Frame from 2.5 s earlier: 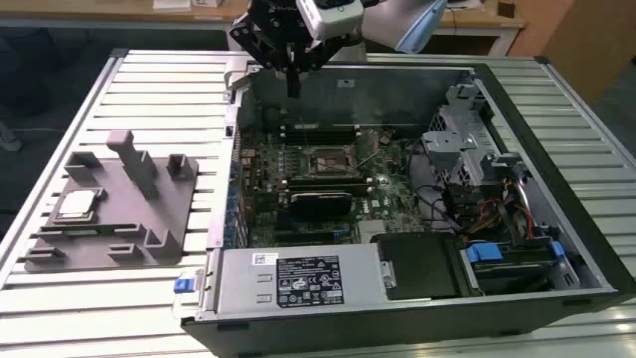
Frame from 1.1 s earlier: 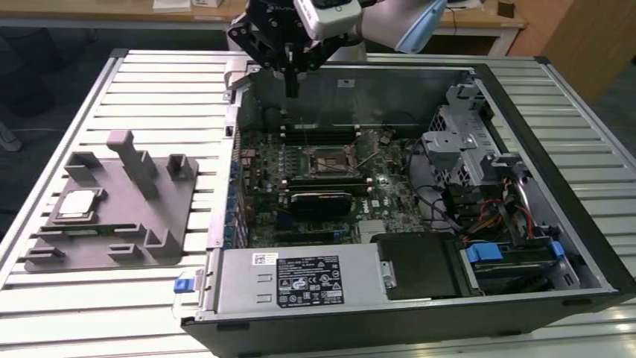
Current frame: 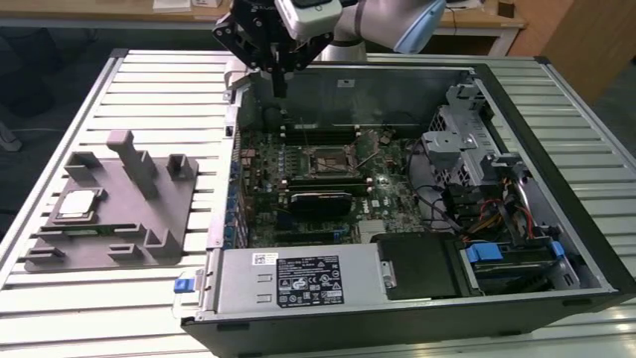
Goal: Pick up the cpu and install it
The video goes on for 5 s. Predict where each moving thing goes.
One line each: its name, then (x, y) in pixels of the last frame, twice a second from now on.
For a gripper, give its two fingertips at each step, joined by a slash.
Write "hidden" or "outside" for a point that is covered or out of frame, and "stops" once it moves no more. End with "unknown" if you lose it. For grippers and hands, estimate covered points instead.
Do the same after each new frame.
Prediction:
gripper: (281, 98)/(281, 98) (275, 98)/(275, 98) (269, 98)/(268, 98) (262, 98)/(262, 98) (256, 98)/(256, 98) (249, 98)/(249, 98) (242, 98)/(241, 98) (234, 98)/(234, 98) (226, 98)/(225, 98) (217, 98)/(216, 98) (208, 98)/(208, 98)

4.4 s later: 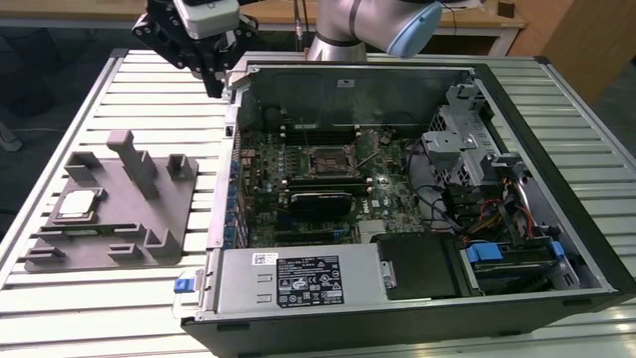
gripper: (219, 98)/(218, 98) (210, 98)/(209, 98) (201, 98)/(201, 98) (194, 98)/(193, 98) (187, 99)/(187, 99) (182, 100)/(181, 100) (177, 101)/(177, 101) (172, 102)/(171, 102) (167, 104)/(166, 104) (162, 105)/(162, 105) (157, 107)/(157, 107)

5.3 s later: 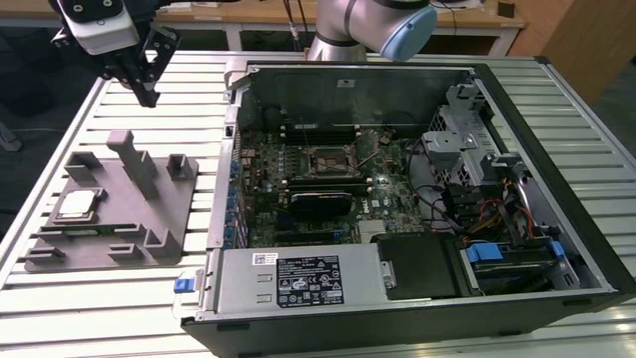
gripper: (154, 108)/(153, 108) (148, 109)/(148, 109) (143, 110)/(142, 110) (136, 112)/(135, 112) (130, 114)/(130, 114) (125, 116)/(125, 116) (121, 117)/(120, 117) (116, 119)/(116, 119) (112, 120)/(111, 120) (107, 122)/(107, 122) (103, 124)/(103, 124)

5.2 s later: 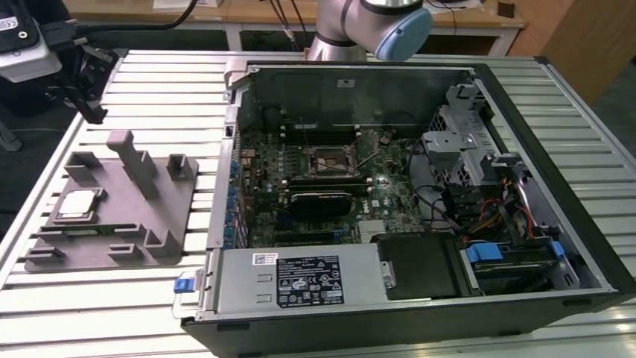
gripper: (102, 124)/(101, 124) (98, 126)/(98, 126) (95, 127)/(94, 127) (91, 128)/(91, 128) (88, 130)/(87, 130) (84, 131)/(83, 131) (80, 133)/(80, 133) (78, 135)/(77, 135) (75, 138)/(75, 138) (73, 142)/(72, 142) (70, 146)/(70, 146)

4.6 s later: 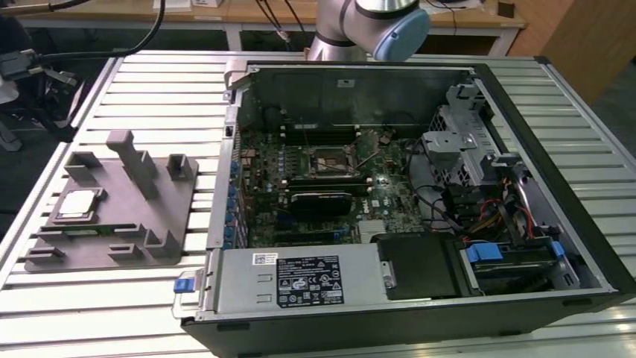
gripper: (72, 143)/(72, 143) (69, 146)/(69, 146) (67, 150)/(67, 150) (65, 153)/(65, 153) (64, 155)/(64, 155) (61, 157)/(61, 157) (59, 159)/(59, 159) stops

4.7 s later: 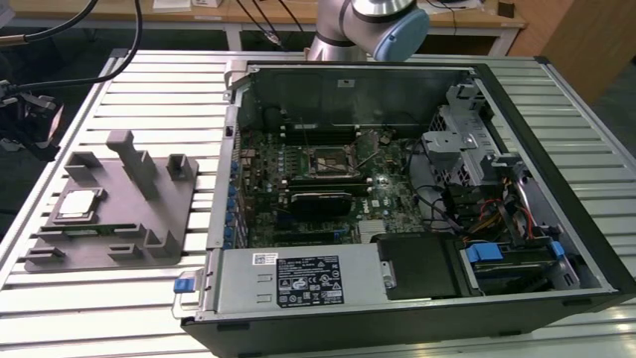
gripper: (55, 161)/(54, 161) (54, 162)/(54, 162) (54, 164)/(53, 164) (55, 167)/(54, 167) (56, 170)/(56, 170) (58, 173)/(57, 173) (59, 177)/(59, 177) (61, 180)/(61, 180) (64, 184)/(63, 184) (65, 187)/(65, 187) (66, 189)/(66, 189)

